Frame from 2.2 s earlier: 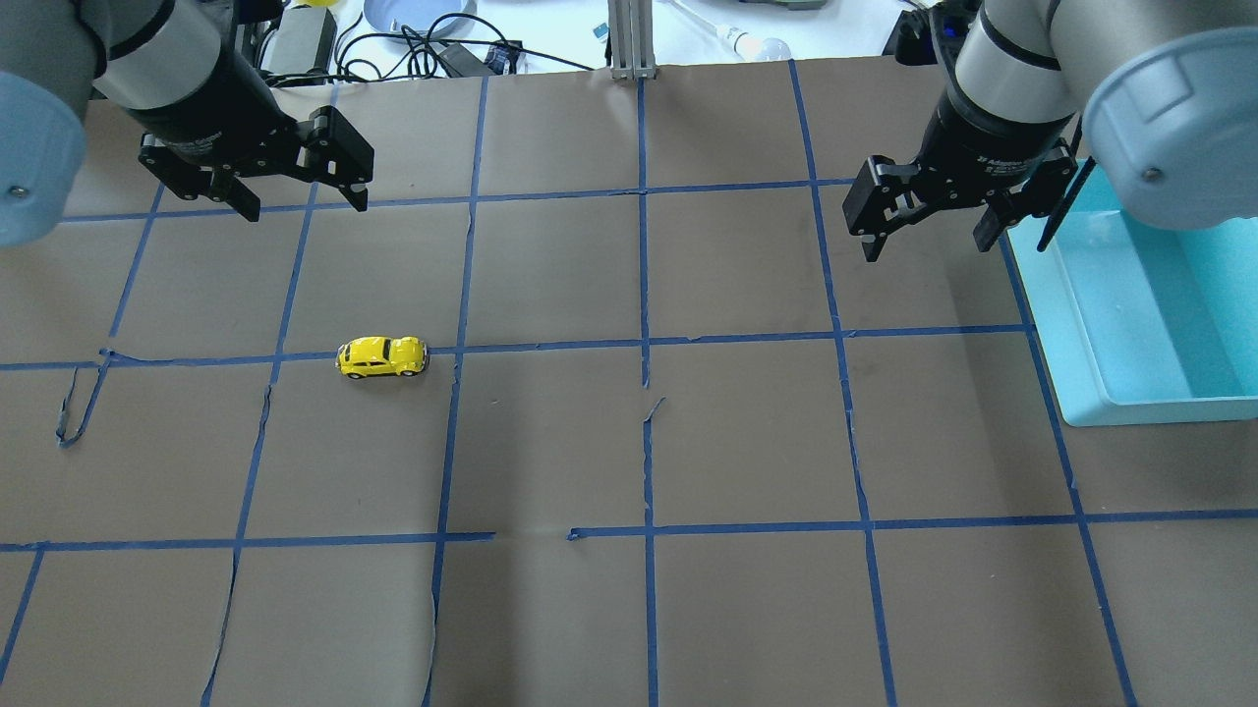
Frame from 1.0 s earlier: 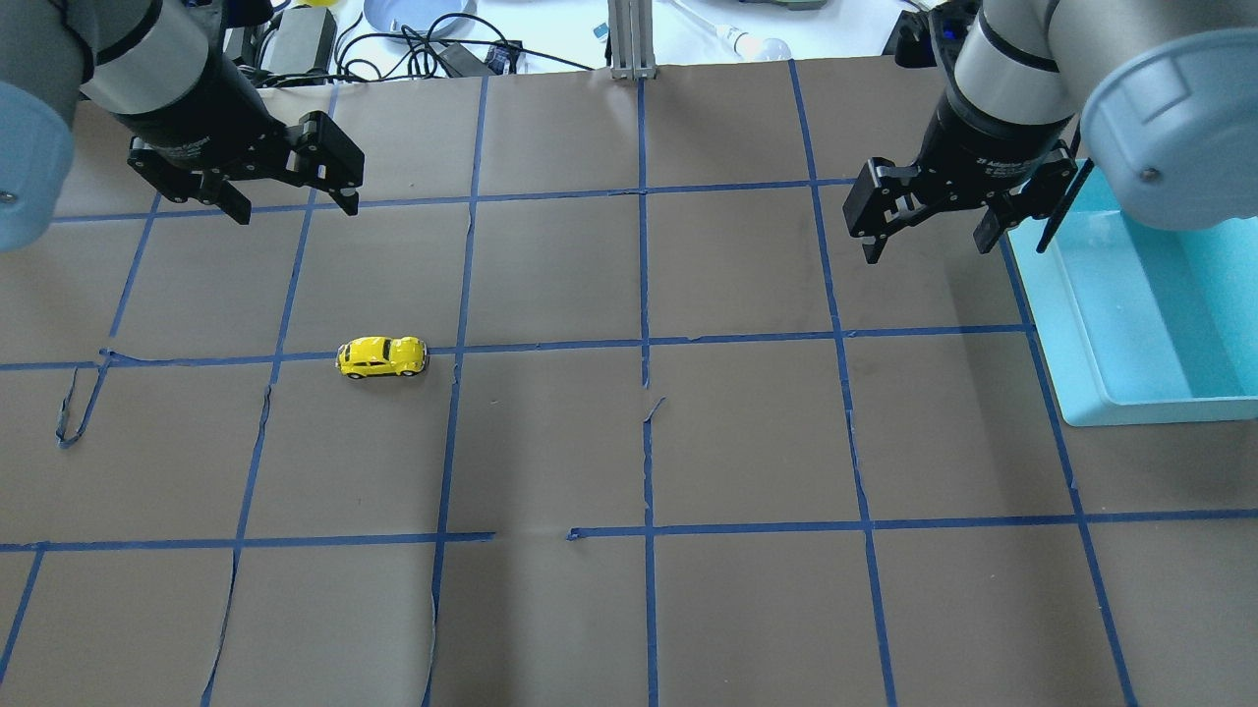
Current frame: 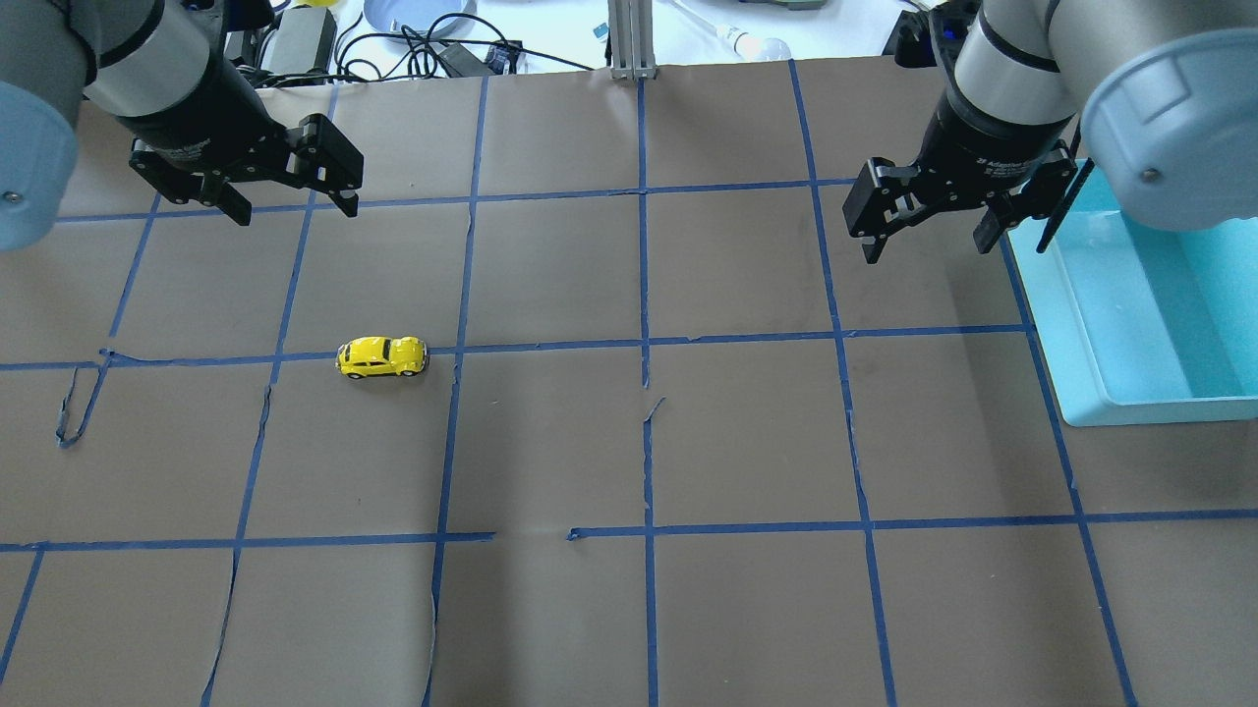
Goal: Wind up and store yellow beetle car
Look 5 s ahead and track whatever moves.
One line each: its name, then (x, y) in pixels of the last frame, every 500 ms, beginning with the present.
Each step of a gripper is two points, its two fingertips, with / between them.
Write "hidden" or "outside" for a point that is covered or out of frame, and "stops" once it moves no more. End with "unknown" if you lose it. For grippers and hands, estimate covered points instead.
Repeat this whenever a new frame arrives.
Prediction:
robot's left gripper: (253, 217)/(351, 208) (253, 226)/(351, 216) (257, 233)/(353, 230) (291, 245)/(361, 276) (333, 265)/(353, 324) (337, 279)/(334, 340) (359, 306)/(351, 364) (367, 313)/(360, 369) (377, 319)/(373, 374) (380, 335)/(377, 371) (366, 339)/(364, 367)

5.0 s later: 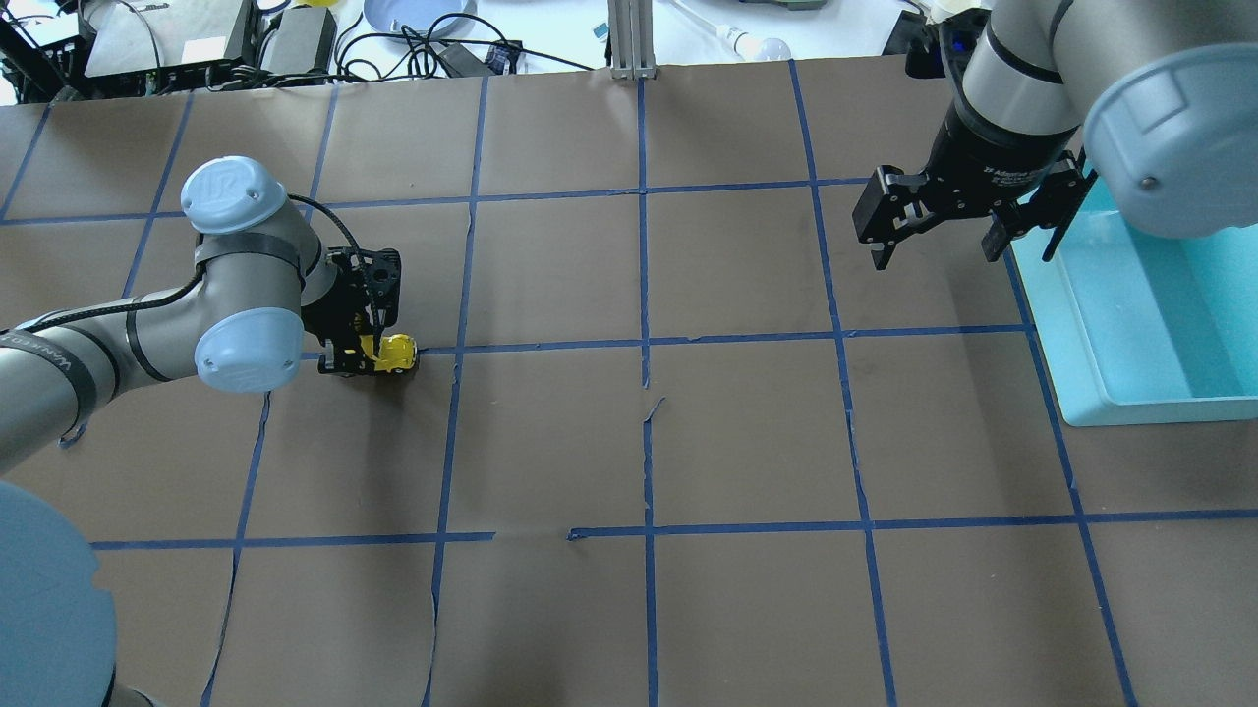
yellow beetle toy car: (374, 355) (341, 358) (310, 360) (284, 364) (267, 368) (312, 361) (470, 333) (733, 287) (961, 243) stops
robot's left gripper: (369, 338)/(367, 367) (340, 343)/(338, 371) (304, 347)/(302, 376) (282, 353)/(279, 381) (264, 355)/(261, 383) (256, 341)/(252, 389) (251, 324)/(248, 384) (301, 287)/(316, 344) (323, 254)/(372, 292) (299, 244)/(374, 249) (279, 214)/(369, 204)
robot's right gripper: (883, 261)/(984, 253) (884, 260)/(986, 253) (892, 253)/(996, 243) (904, 255)/(1009, 243) (904, 257)/(1008, 246) (904, 255)/(1009, 244) (904, 256)/(1009, 244) (904, 257)/(1009, 245) (905, 261)/(1008, 248) (915, 217)/(1004, 189) (939, 215)/(991, 159)

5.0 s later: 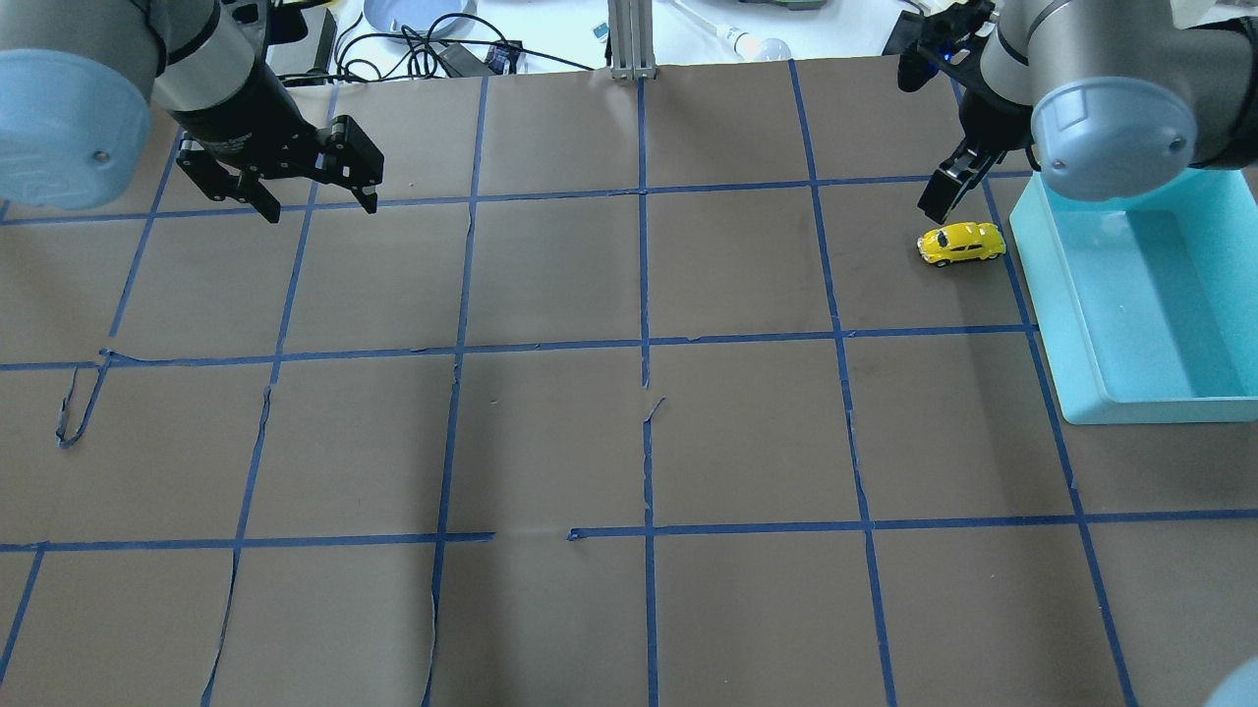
yellow beetle toy car: (961, 243) (961, 243) (961, 243) (961, 243) (961, 243) (962, 234) (978, 204) (1043, 173) (1152, 201) (1186, 242) (1158, 268)
robot's right gripper: (938, 214)/(992, 158) (961, 227)/(987, 166) (971, 240)/(978, 181) (966, 256)/(961, 202) (963, 264)/(956, 214) (962, 250)/(958, 224) (971, 213)/(965, 186) (1042, 182)/(1034, 153) (1166, 208)/(1156, 179) (1191, 253)/(1182, 225) (1158, 283)/(1150, 256)

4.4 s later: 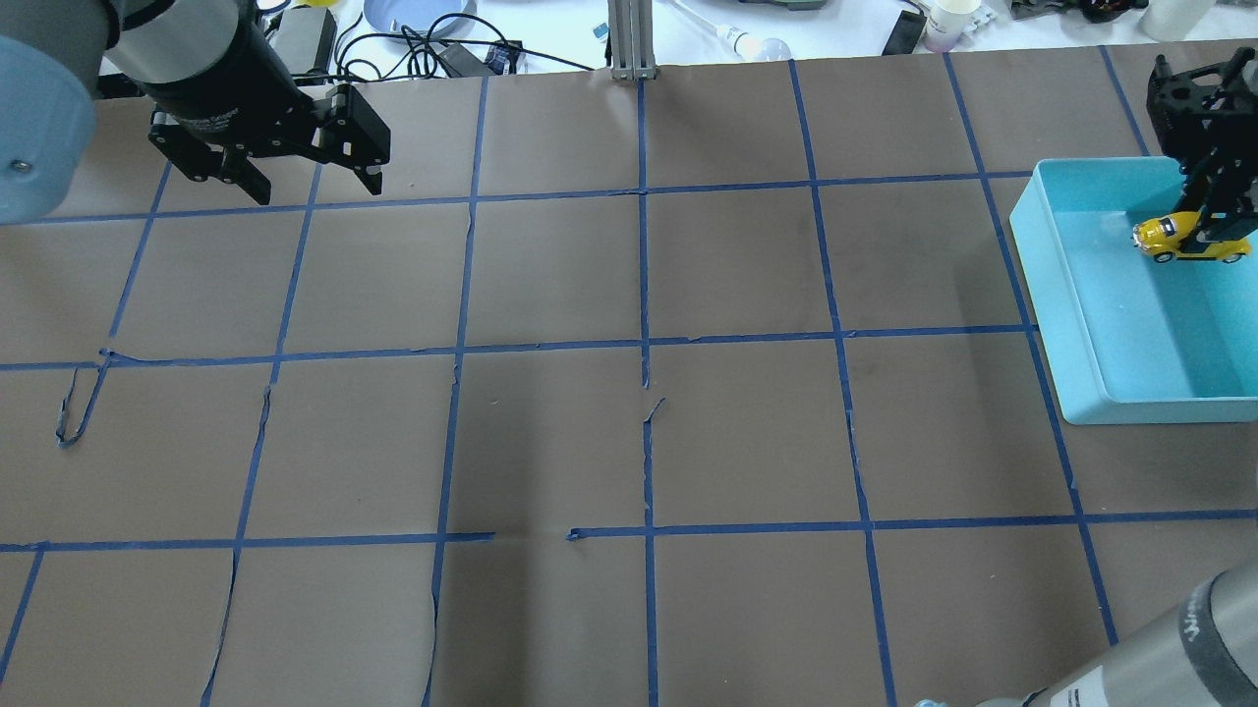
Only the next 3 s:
yellow beetle toy car: (1191, 238) (1163, 263) (1136, 289) (1125, 298) stops
robot's right gripper: (1194, 245)/(1184, 217) (1164, 279)/(1156, 252) (1146, 294)/(1138, 267) (1170, 275)/(1160, 215) (1147, 244)/(1191, 192) (1011, 214)/(1103, 201) (897, 219)/(993, 213)

